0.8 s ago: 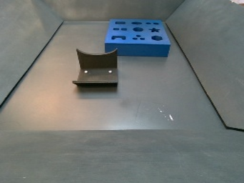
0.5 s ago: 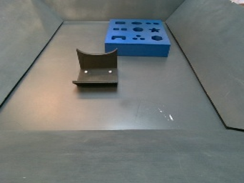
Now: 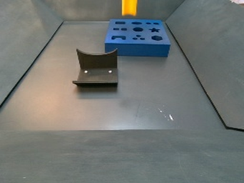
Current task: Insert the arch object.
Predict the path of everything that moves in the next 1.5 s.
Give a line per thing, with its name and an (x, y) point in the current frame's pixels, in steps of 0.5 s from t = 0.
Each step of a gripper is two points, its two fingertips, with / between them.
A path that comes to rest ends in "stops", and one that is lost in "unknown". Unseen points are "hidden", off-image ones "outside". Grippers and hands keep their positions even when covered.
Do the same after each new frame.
yellow arch peg: (130, 3) (128, 18) (123, 23) (117, 28)
robot gripper: outside (120, 16)/(137, 16) (115, 22)/(131, 22) (109, 28)/(125, 28)

